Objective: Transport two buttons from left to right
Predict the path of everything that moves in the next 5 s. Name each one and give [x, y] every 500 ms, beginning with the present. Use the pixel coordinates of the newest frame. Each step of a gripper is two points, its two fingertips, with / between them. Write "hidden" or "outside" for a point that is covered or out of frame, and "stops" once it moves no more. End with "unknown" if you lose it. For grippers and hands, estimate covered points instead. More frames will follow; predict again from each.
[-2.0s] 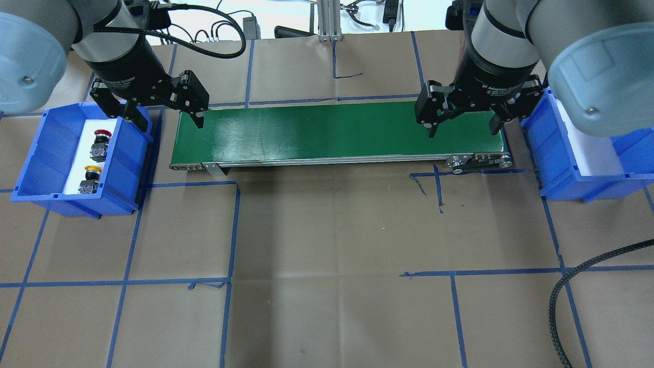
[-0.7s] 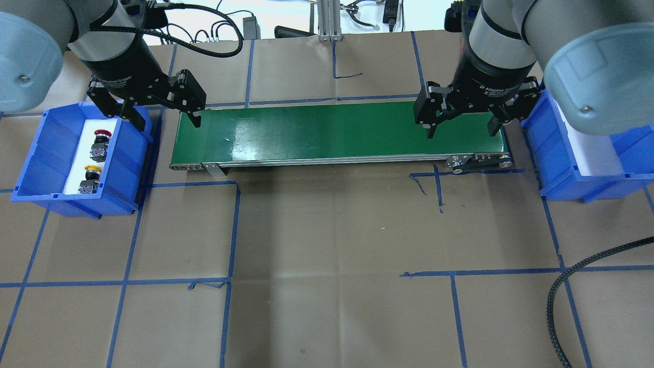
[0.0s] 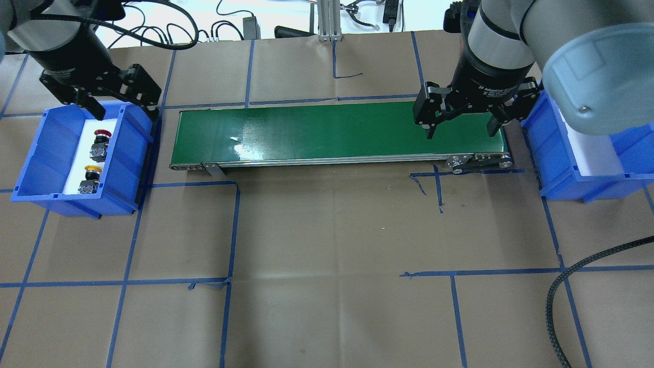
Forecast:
yellow-capped push button: [90, 180] [90, 180] [90, 180] [90, 180] [90, 180] [90, 180] [90, 180] [88, 180] [72, 170] [51, 146] [87, 121]
robot's left gripper: [57, 120]/[105, 122] [4, 135]/[49, 136] outside/[42, 138] [29, 155]/[68, 153] [54, 172]/[90, 170] [64, 178]/[99, 177] [71, 183]/[105, 181] [83, 185]/[102, 184] [70, 173]/[86, 172] [35, 146]/[53, 145] [57, 120]/[75, 119]

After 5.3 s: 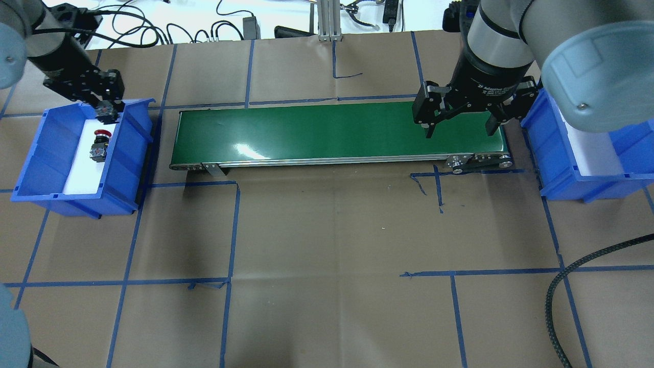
yellow-capped push button: [106, 107] [173, 118] [223, 127] [229, 130] [239, 131] [247, 132] [258, 131] [268, 131] [276, 131] [285, 130] [295, 130]
robot's left gripper: [101, 109]/[120, 109] [180, 119]/[197, 118] [217, 130]/[233, 130] [221, 134]/[238, 134] [202, 113]/[239, 112] [178, 95]/[219, 93] [143, 89]/[184, 87] [72, 100]/[111, 100] [55, 113]/[91, 114] [65, 127]/[99, 128] [79, 139]/[111, 140]

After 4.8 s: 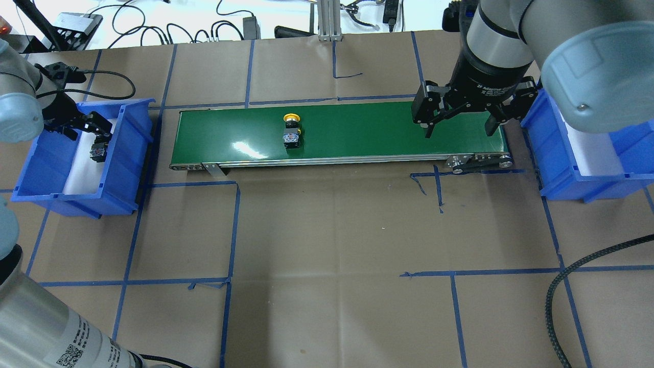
yellow-capped push button: [292, 130] [302, 130] [310, 130] [320, 129] [328, 129] [335, 128] [349, 128] [358, 128] [368, 127] [378, 127] [387, 127]
red-capped push button: [100, 145] [100, 145] [96, 142] [82, 129] [56, 109] [63, 99] [134, 85] [175, 89] [188, 107] [198, 122] [207, 128]
robot's left gripper: [75, 136]/[108, 137] [85, 143]/[117, 145] [92, 141]/[108, 142] [79, 128]/[94, 129] [49, 103]/[65, 104] [76, 90]/[93, 90] [129, 84]/[147, 83] [170, 86]/[187, 86] [183, 105]/[199, 105] [194, 121]/[209, 121] [193, 124]/[212, 123]
robot's right gripper: [429, 132]/[485, 131] [429, 132]/[485, 131] [429, 131]/[485, 129] [429, 130]/[485, 129] [429, 130]/[485, 129] [429, 130]/[485, 129] [429, 131]/[485, 130] [424, 116]/[478, 115] [415, 111]/[463, 109] [413, 108]/[459, 108] [414, 112]/[457, 113]

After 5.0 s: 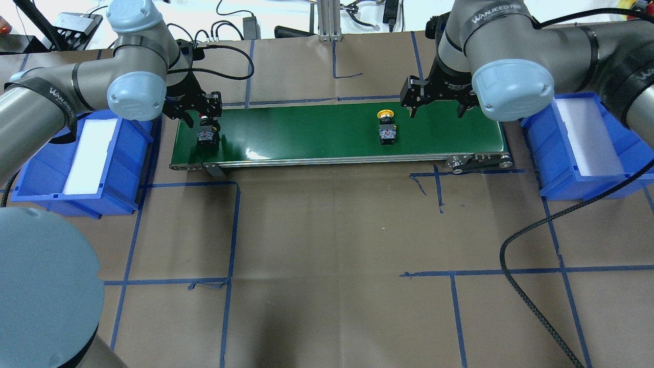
yellow-capped push button: [387, 127] [392, 126] [402, 126] [414, 125] [426, 121] [453, 102] [499, 102] [554, 118] [606, 135] [589, 154] [586, 158]
red-capped push button: [206, 128] [213, 127] [223, 127] [233, 128] [242, 128] [248, 128] [256, 128] [265, 127] [274, 127] [284, 126] [292, 125]
robot's left gripper: [194, 124]/[212, 123] [176, 110]/[213, 108] [154, 103]/[197, 100] [123, 115]/[174, 112] [125, 133]/[177, 129] [135, 133]/[186, 130] stops
robot's right gripper: [414, 112]/[457, 113] [406, 114]/[446, 115] [396, 110]/[433, 111] [396, 119]/[430, 120] [413, 133]/[429, 134] [456, 97]/[473, 97] [547, 78]/[566, 78] [593, 107]/[612, 106] [592, 145]/[610, 143] [576, 163]/[593, 161] [573, 168]/[590, 166]

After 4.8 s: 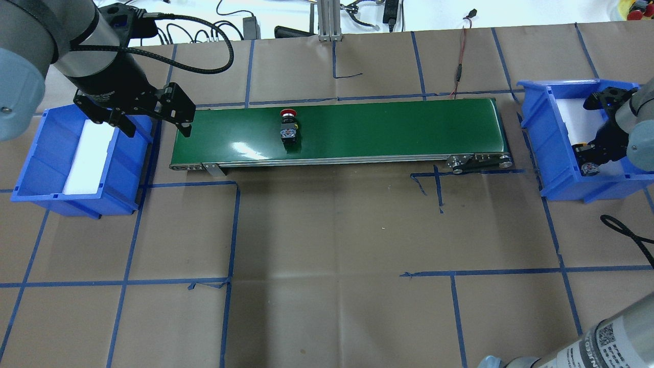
red-capped push button: [289, 126] [296, 125] [303, 125] [311, 124] [319, 124] [328, 124] [336, 124] [346, 123] [354, 123] [362, 123] [372, 122]
robot's right gripper: [573, 168]/[589, 166] [570, 166]/[599, 163] [580, 153]/[619, 149] [600, 125]/[645, 122] [543, 84]/[591, 84] [445, 78]/[493, 79] [433, 81]/[481, 80] [428, 85]/[475, 85] [420, 94]/[464, 94] [416, 94]/[458, 95] [413, 98]/[454, 99]

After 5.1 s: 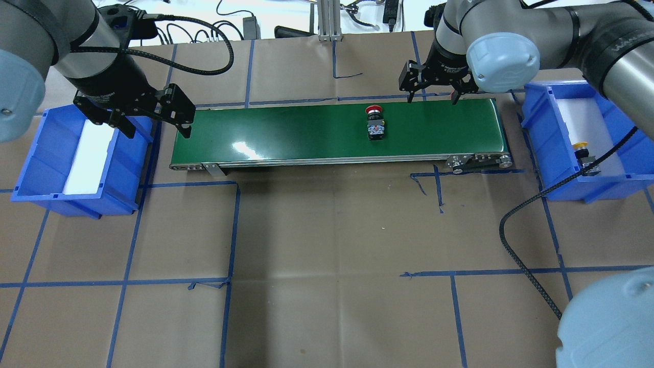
red-capped push button: [375, 122] [382, 122] [393, 121] [401, 121] [413, 121] [427, 121] [440, 118] [530, 91] [620, 90] [608, 102] [587, 111]
robot's right gripper: [411, 99]/[452, 101] [402, 101]/[440, 105] [399, 103]/[436, 106] [401, 107]/[437, 110] [401, 113]/[436, 117] [414, 121]/[441, 121] [445, 112]/[462, 111] [535, 87]/[554, 85] [609, 93]/[628, 90] [593, 103]/[611, 101] [569, 115]/[585, 112]

